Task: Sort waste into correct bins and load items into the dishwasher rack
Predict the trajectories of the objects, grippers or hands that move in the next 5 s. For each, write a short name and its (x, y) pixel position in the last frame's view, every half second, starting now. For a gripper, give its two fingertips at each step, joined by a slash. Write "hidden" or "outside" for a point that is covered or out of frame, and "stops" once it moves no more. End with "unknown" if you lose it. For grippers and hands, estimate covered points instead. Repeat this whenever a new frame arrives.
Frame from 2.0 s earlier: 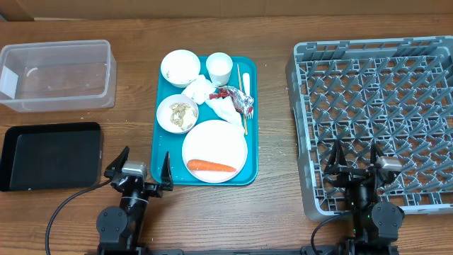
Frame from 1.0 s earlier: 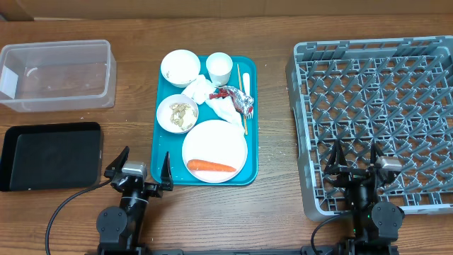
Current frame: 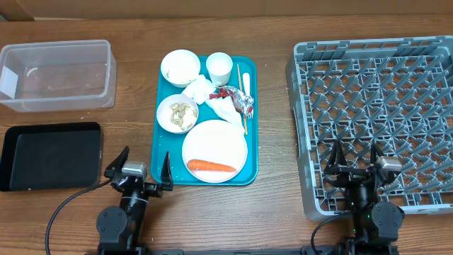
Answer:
robot's left gripper: (129, 148)/(167, 152) (129, 148)/(167, 152) (145, 148)/(178, 155) (155, 151)/(186, 163) (165, 133)/(199, 139) (172, 118)/(208, 119) (177, 110)/(211, 110) (185, 114)/(213, 113) (185, 116)/(204, 115) (188, 113)/(202, 113) (191, 117)/(195, 117)

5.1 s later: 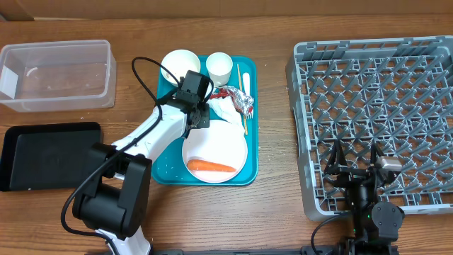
pale pink bowl: (177, 114) (167, 109) (134, 99) (103, 119) (73, 139) (70, 139) (67, 139) (65, 139) (65, 137) (65, 136) (90, 130)
peanut shells and rice scraps: hidden hidden (130, 106) (98, 126) (67, 147) (67, 151) (68, 154) (69, 160) stops
robot's left gripper: (192, 117)/(194, 117) (192, 106)/(192, 106) (148, 88)/(148, 87) (101, 104)/(101, 104) (75, 122)/(75, 122) (75, 122)/(75, 122) (72, 122)/(72, 122) (56, 129)/(56, 129) (58, 127)/(58, 127) (54, 129)/(54, 129) (58, 131)/(58, 131)

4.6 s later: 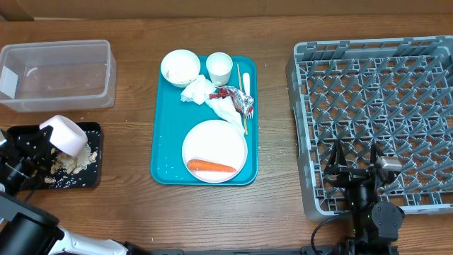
pale pink bowl: (65, 135) (97, 128) (128, 122) (158, 115) (172, 114) stops
robot's left gripper: (54, 129)/(54, 129) (61, 130)/(61, 130) (111, 115)/(111, 115) (177, 110)/(177, 110) (186, 107)/(186, 107) (188, 111)/(196, 110) (161, 67)/(179, 63) (177, 69)/(198, 69) (179, 76)/(197, 79) (183, 72)/(199, 76) (182, 74)/(196, 77)

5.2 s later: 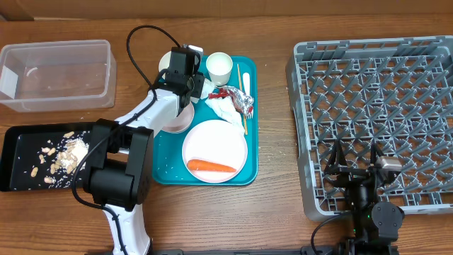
white bowl: (178, 69) (178, 69) (178, 69) (174, 68) (170, 67) (162, 62) (121, 87) (74, 121) (70, 132) (73, 133) (63, 136)
robot's left gripper: (183, 74)/(195, 77) (183, 68)/(199, 70) (182, 72)/(197, 74) (181, 70)/(192, 71) (187, 70)/(187, 70) (181, 59)/(181, 59) (147, 73)/(147, 73) (73, 106)/(73, 106) (63, 123)/(63, 123) (63, 123)/(63, 123) (48, 128)/(48, 128)

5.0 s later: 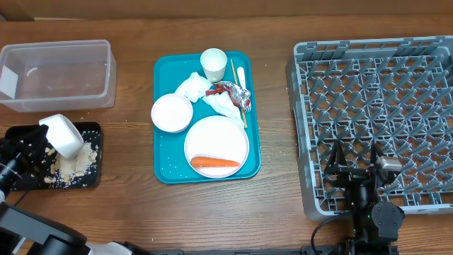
white bowl: (63, 136) (59, 129) (60, 130) (62, 125) (81, 108) (128, 71) (158, 52) (162, 60) (166, 65) (170, 69) (171, 69)
robot's left gripper: (48, 128)/(48, 128) (44, 123)/(44, 123) (44, 124)/(44, 123) (46, 119)/(46, 119) (72, 97)/(72, 97) (172, 48)/(172, 48) (177, 48)/(177, 48) (181, 64)/(181, 64) (176, 66)/(188, 65) (158, 59)/(193, 56) (177, 106)/(211, 105)

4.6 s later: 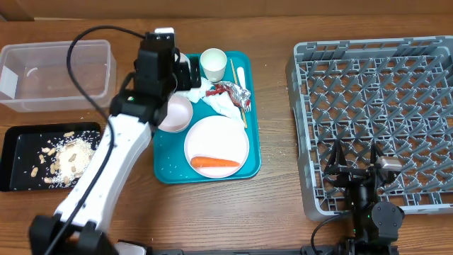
robot's left gripper: (157, 66)/(193, 63) (176, 111)/(210, 107) (159, 123)/(193, 109) (146, 122)/(180, 109) (182, 118)/(216, 119) (200, 123)/(231, 140) (207, 126)/(224, 157) (201, 141)/(210, 171) (208, 144)/(214, 173) (212, 140)/(217, 168) (211, 144)/(216, 170)

